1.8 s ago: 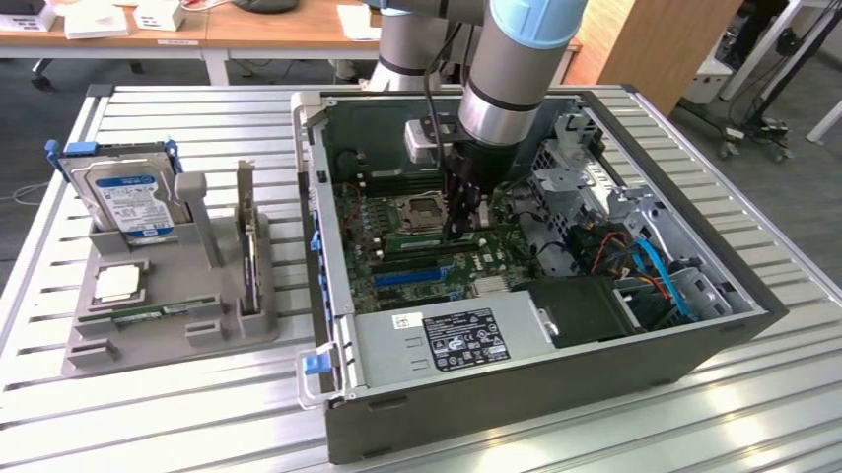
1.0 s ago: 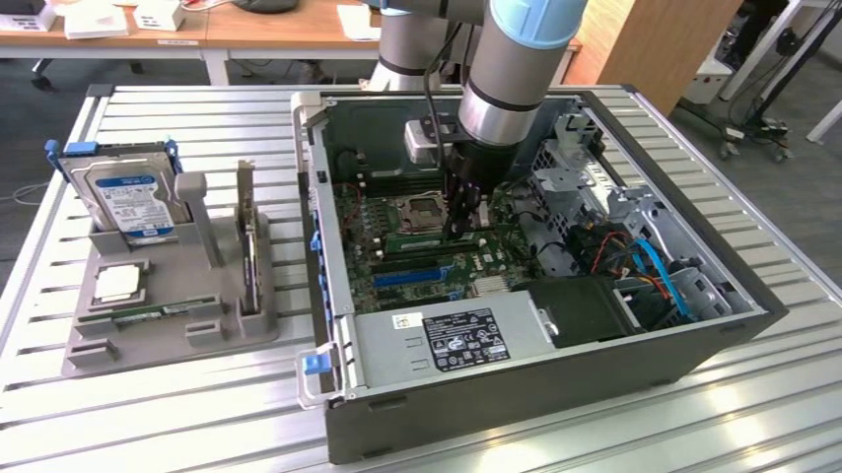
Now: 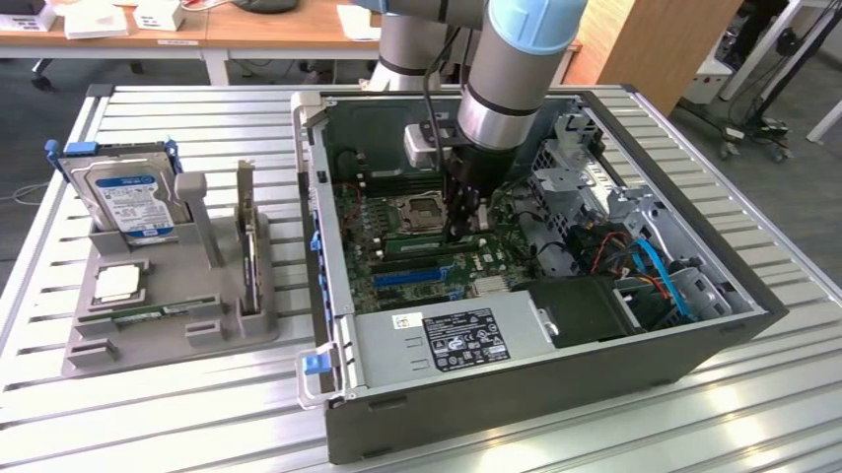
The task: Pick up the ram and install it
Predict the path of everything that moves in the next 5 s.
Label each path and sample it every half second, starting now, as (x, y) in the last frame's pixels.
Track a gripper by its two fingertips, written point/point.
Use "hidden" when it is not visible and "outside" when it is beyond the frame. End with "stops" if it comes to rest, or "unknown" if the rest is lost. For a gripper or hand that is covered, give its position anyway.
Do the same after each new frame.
gripper: (450, 238)/(450, 239) (450, 238)/(450, 239) (448, 234)/(452, 244) (448, 234)/(452, 243) (449, 231)/(453, 240) (451, 224)/(454, 233) (453, 217)/(456, 226) (455, 209)/(459, 219) (457, 202)/(461, 211) stops

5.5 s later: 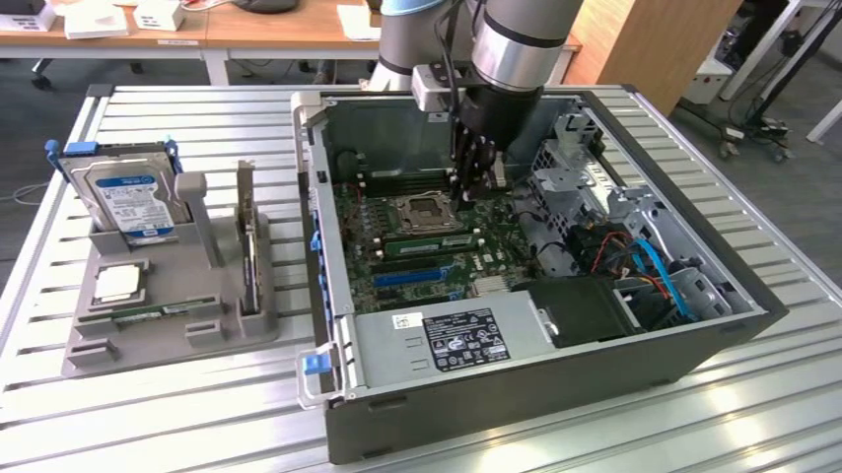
gripper: (458, 200)/(462, 209) (460, 204)/(460, 204) (460, 204)/(460, 204) (460, 204)/(460, 204) (464, 204)/(464, 204) (472, 203)/(472, 203) (478, 202)/(478, 202) (478, 203)/(478, 204) (475, 212)/(475, 212) (478, 211)/(478, 211) (483, 211)/(483, 211)

